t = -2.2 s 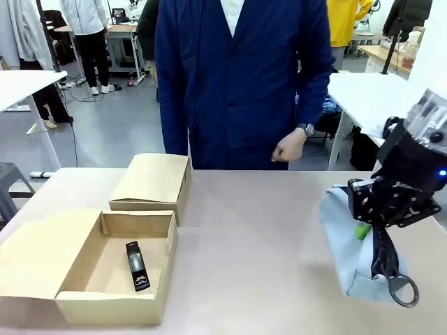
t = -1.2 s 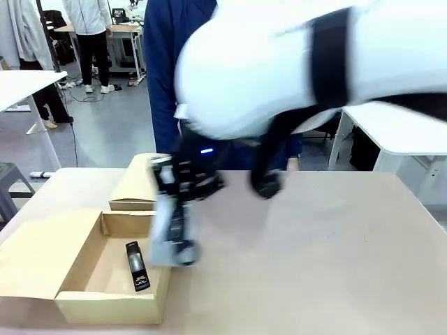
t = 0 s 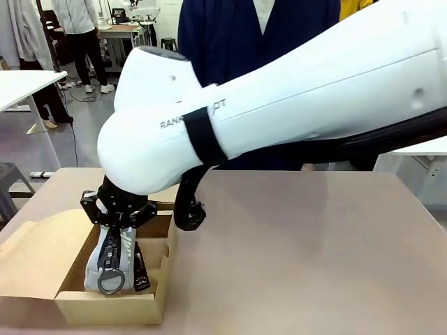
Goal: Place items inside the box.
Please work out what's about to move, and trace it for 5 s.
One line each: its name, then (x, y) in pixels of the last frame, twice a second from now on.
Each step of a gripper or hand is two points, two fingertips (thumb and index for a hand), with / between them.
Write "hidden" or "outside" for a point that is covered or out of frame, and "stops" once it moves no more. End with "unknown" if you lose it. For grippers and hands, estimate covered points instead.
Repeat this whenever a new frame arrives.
light blue zippered pencil pouch: (112, 252) (115, 256) (117, 260) (115, 258) stops
hand on the left: outside outside (222, 177)/(217, 188) (223, 177)/(218, 187) (224, 175)/(219, 186) outside (221, 175)/(216, 186) (221, 176)/(214, 187) (217, 178)/(211, 189) stops
hand on the right: (300, 177)/(305, 186) (306, 177)/(310, 187) (311, 177)/(315, 187) (310, 176)/(314, 186) (307, 174)/(312, 185) (307, 174)/(312, 184) outside outside (304, 175)/(309, 186) stops
robot's right gripper: (115, 238)/(110, 237) (117, 252)/(111, 252) (130, 256)/(102, 252) (139, 257)/(97, 250) (147, 230)/(105, 220) (236, 229)/(197, 208) (264, 250)/(228, 231) (345, 189)/(333, 148) outside outside outside

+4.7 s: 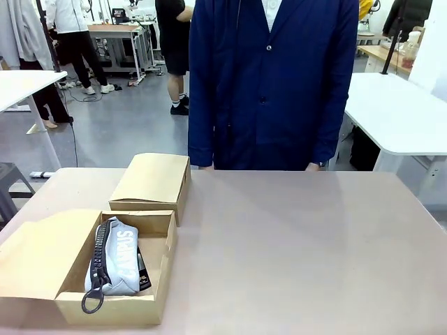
cardboard box with hinged lid: (88, 265) (88, 265) (88, 265) (88, 265) (88, 265) (88, 265) (88, 265) (88, 265) (88, 265) (88, 262) (87, 254)
robot's left gripper: outside outside (15, 147)/(38, 168) (36, 196)/(53, 175) (20, 184)/(29, 157) (23, 201)/(34, 172) outside/(9, 187) outside/(8, 226) outside/(19, 235) (6, 254)/(31, 226) outside/(23, 197)

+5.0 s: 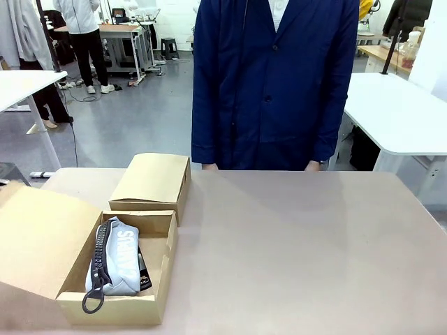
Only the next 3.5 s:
cardboard box with hinged lid: (87, 254) (100, 256) (112, 258) (120, 261) (120, 266) (120, 266) (120, 264) (120, 262)
robot's left gripper: outside/(23, 197) outside/(23, 181) (71, 241)/(99, 205) (111, 251)/(131, 219) (116, 255)/(135, 223) (94, 259)/(117, 227) outside/(28, 205) outside/(23, 210)

